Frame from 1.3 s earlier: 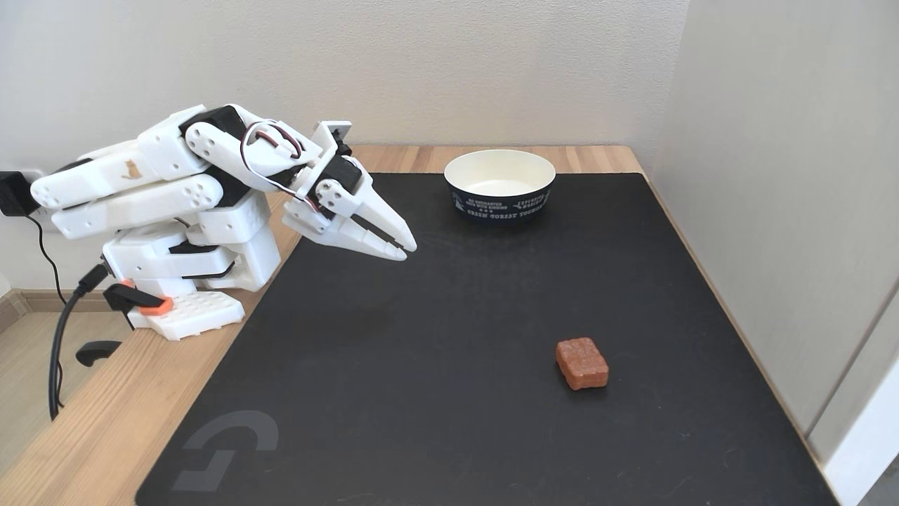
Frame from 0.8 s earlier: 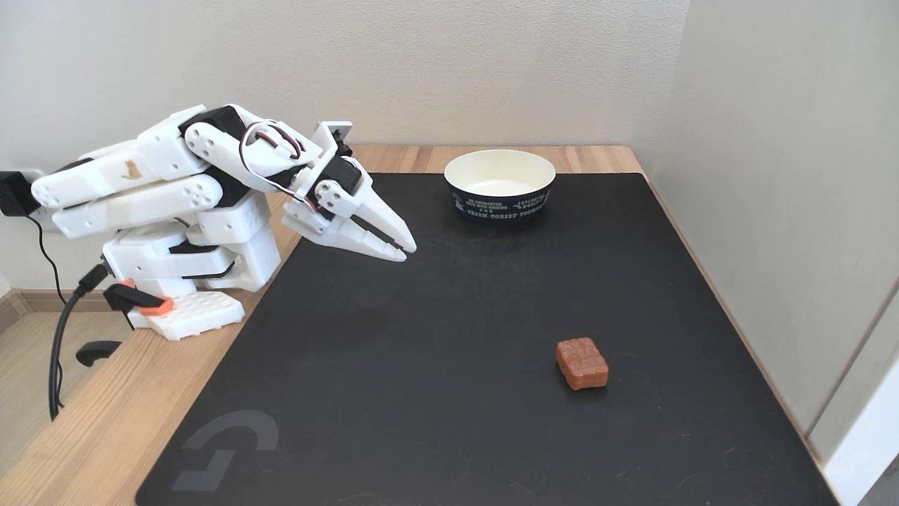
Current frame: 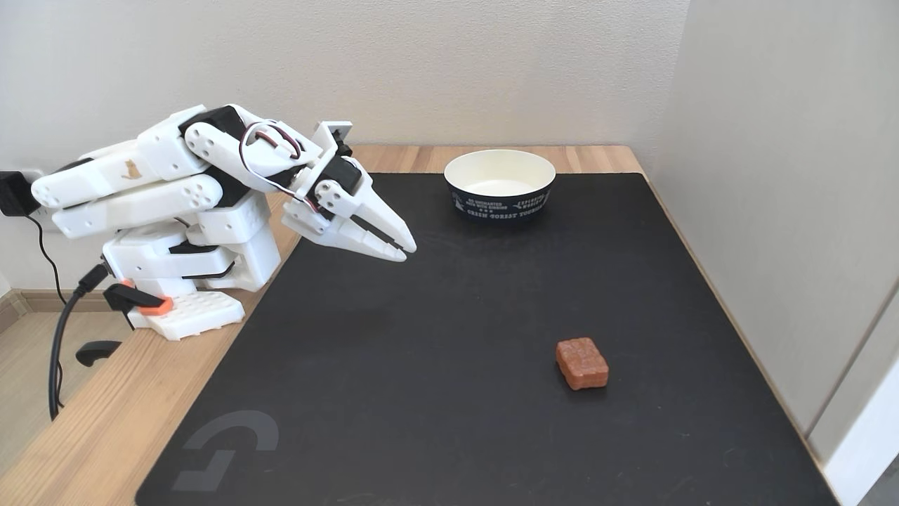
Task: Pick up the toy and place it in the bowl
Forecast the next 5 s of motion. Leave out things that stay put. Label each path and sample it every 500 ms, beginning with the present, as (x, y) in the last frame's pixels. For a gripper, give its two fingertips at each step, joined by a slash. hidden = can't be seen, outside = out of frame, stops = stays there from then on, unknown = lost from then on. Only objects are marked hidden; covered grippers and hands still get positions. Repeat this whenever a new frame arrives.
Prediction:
brown toy block: (582, 363) (582, 363) (582, 363) (582, 363) (582, 363) (582, 363) (582, 363) (572, 362) (565, 362) (601, 286) (573, 157)
gripper: (411, 245)/(411, 246) (413, 247)/(407, 262) (408, 244)/(383, 301) (403, 193)/(375, 242) (477, 271)/(473, 330) (524, 366)/(531, 450) (546, 390)/(558, 480) (532, 375)/(546, 459) (544, 383)/(545, 391) (600, 329)/(602, 335) (586, 99)/(588, 101)

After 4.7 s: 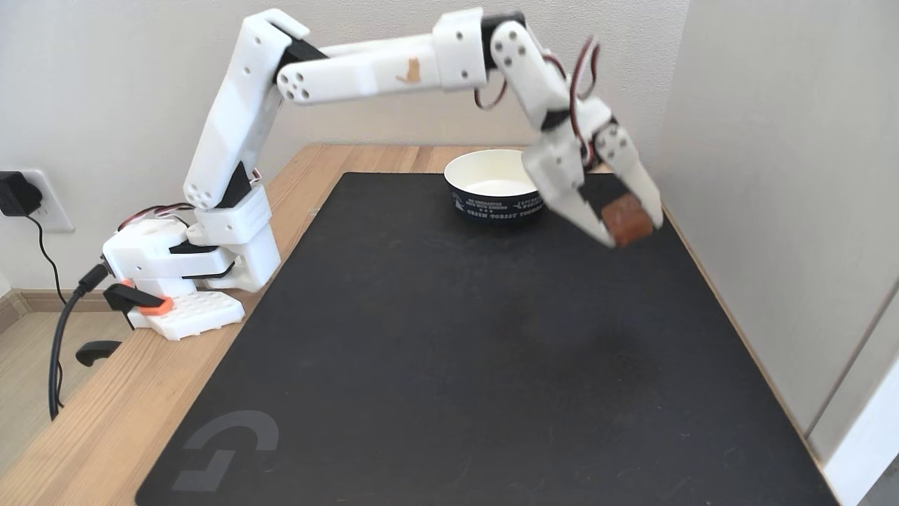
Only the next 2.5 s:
brown toy block: (627, 219) (527, 103) (482, 164) (521, 197) stops
gripper: (625, 216)/(626, 220) (526, 111)/(528, 113) (478, 169)/(482, 181) (492, 142)/(493, 149) (444, 205)/(444, 206) (422, 234)/(422, 234)

